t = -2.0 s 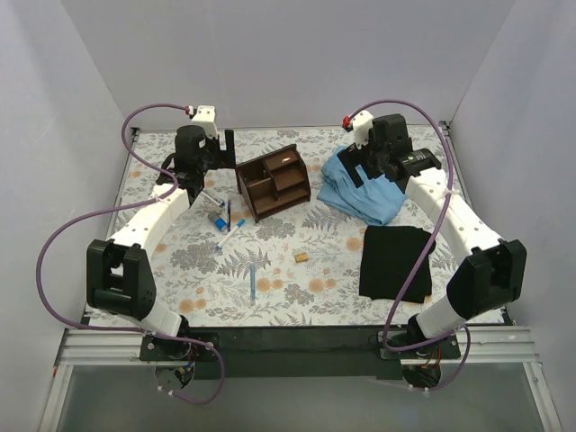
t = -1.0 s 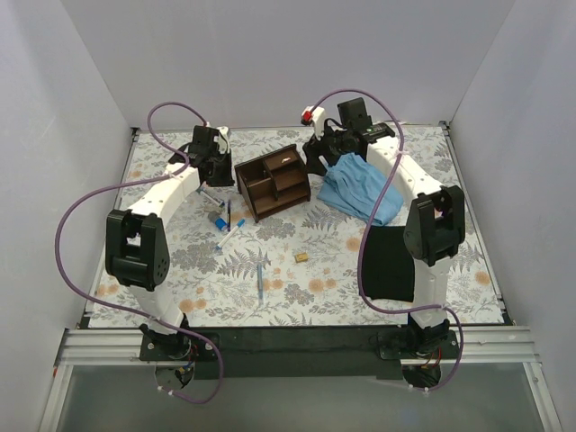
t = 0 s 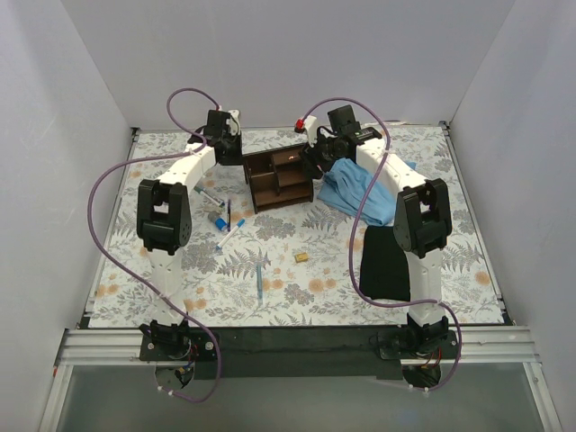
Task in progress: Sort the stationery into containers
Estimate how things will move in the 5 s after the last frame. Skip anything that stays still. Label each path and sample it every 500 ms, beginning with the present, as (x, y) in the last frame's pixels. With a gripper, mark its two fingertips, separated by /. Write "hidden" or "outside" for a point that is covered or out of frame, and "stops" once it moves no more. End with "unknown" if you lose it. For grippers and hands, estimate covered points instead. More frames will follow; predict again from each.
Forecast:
robot's left gripper: (242, 163)/(244, 163) (233, 163)/(235, 163) (249, 168)/(250, 168) (252, 155)/(254, 155) (236, 162)/(242, 160) (201, 188)/(221, 187) (204, 203)/(220, 214) (218, 187)/(220, 210) (215, 179)/(226, 184) (203, 193)/(213, 191) (194, 192)/(204, 189)
robot's right gripper: (303, 176)/(311, 165) (303, 176)/(312, 165) (305, 181)/(314, 169) (306, 180)/(316, 168) (316, 183)/(328, 169) (346, 198)/(360, 185) (348, 205)/(362, 191) stops

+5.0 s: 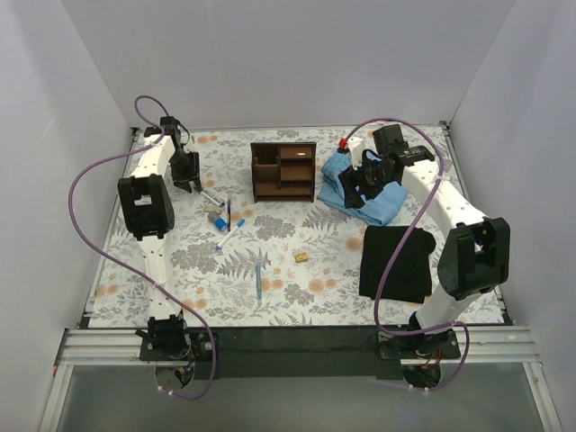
white marker with green cap: (206, 196) (205, 200) (199, 204) (200, 188) (241, 145) (269, 138) (287, 177) (304, 219) stops
blue and grey glue stick: (217, 220) (214, 224) (210, 232) (209, 236) stops
robot's left gripper: (193, 191)/(202, 189) (197, 190)/(203, 189) (200, 192)/(203, 192) (202, 167)/(205, 167) (238, 116)/(241, 118) (269, 122)/(271, 123) (265, 117)/(272, 120) (262, 119)/(272, 124) (222, 155)/(247, 161) (180, 197)/(205, 192) (177, 201)/(202, 196)
robot's right gripper: (346, 205)/(359, 193) (346, 207)/(360, 195) (345, 205)/(359, 193) (347, 205)/(361, 192) (353, 204)/(367, 191) (356, 210)/(370, 196) (359, 220)/(373, 206) (358, 220)/(372, 206) (325, 219)/(333, 203) (310, 224)/(321, 220) (302, 231)/(314, 227)

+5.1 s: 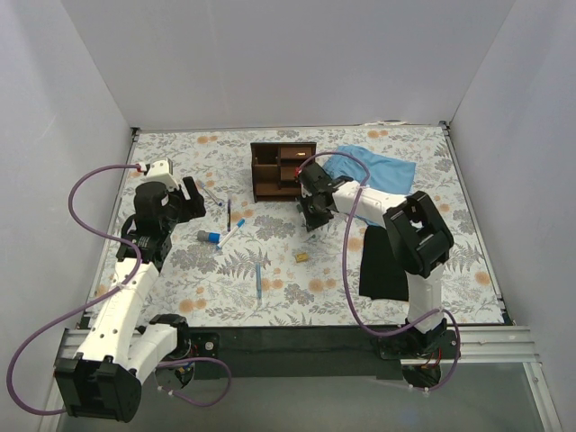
white marker with green cap: (306, 221) (299, 195) (271, 164) (257, 151) (255, 146) (257, 145) (260, 148) (260, 155) stops
robot's left gripper: (177, 201)/(202, 196) (198, 197)/(221, 196) (234, 151)/(235, 151) (241, 131)/(242, 131) (250, 129)/(251, 129) (250, 123)/(252, 123) (254, 125)/(255, 125) (239, 116)/(251, 116) (199, 140)/(206, 136) (204, 178)/(217, 170) (206, 180)/(210, 177)
robot's right gripper: (311, 229)/(311, 228) (310, 211)/(310, 211) (277, 175)/(277, 175) (264, 146)/(264, 146) (263, 154)/(263, 154) (261, 147)/(261, 147) (260, 151)/(267, 145) (265, 152)/(273, 146) (313, 127)/(323, 122) (326, 168)/(340, 164) (322, 179)/(336, 176)

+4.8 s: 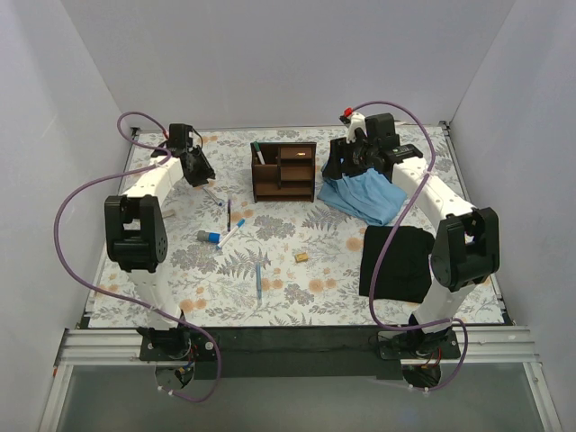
white marker with grey-blue cap: (210, 193) (210, 193) (210, 193) (208, 195) (217, 154) (244, 124) (269, 136) (270, 155) (271, 165) stops
robot's left gripper: (207, 181)/(213, 177) (203, 178)/(209, 175) (197, 182)/(206, 177) (199, 185)/(205, 182) (206, 180)/(210, 178) (222, 98)/(226, 97) (269, 110)/(272, 112) (274, 120)/(277, 121) (270, 124)/(277, 128) (227, 103)/(245, 109) (219, 196)/(232, 199)
robot's right gripper: (324, 174)/(338, 170) (321, 182)/(336, 180) (322, 180)/(337, 178) (322, 179)/(337, 178) (327, 175)/(341, 174) (339, 167)/(355, 161) (339, 175)/(355, 168) (340, 179)/(356, 171) stops

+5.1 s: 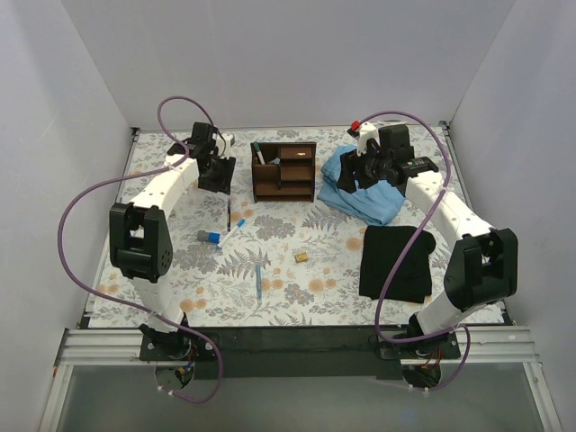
dark purple pen: (229, 214) (229, 214) (228, 214) (223, 213) (225, 148) (255, 141) (264, 143) (270, 150) (272, 158) stops
robot's left gripper: (218, 191)/(230, 193) (220, 195)/(231, 197) (223, 195)/(233, 196) (228, 197)/(230, 198) (224, 123)/(227, 124) (255, 119)/(258, 120) (263, 118)/(265, 119) (257, 117)/(269, 122) (232, 170)/(246, 178) (228, 226)/(239, 232) (232, 225)/(241, 229)
robot's right gripper: (338, 184)/(354, 176) (338, 185)/(354, 177) (337, 189)/(353, 181) (338, 187)/(353, 180) (339, 186)/(354, 179) (341, 188)/(356, 181) (343, 199)/(359, 192) (343, 198)/(359, 190) (342, 194)/(358, 185) (341, 199)/(356, 190) (341, 202)/(357, 193)

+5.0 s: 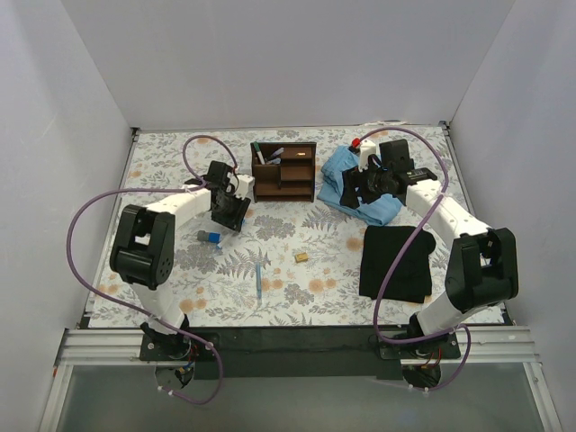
white marker with bright blue cap: (230, 234) (230, 230) (245, 157) (261, 135) (269, 136) (268, 155) stops
robot's left gripper: (231, 226)/(241, 230) (237, 222)/(240, 223) (247, 137)/(250, 138) (266, 127)/(269, 128) (267, 119)/(273, 122) (252, 117)/(263, 121) (255, 225)/(262, 227) (255, 257)/(247, 274) (259, 288)/(246, 300) (266, 299)/(255, 307) (265, 298)/(261, 301)
robot's right gripper: (341, 202)/(357, 193) (341, 202)/(357, 193) (342, 200)/(359, 191) (344, 200)/(359, 191) (345, 200)/(361, 191) (344, 198)/(360, 190) (346, 209)/(362, 200) (351, 227)/(367, 216) (354, 234)/(370, 223) stops

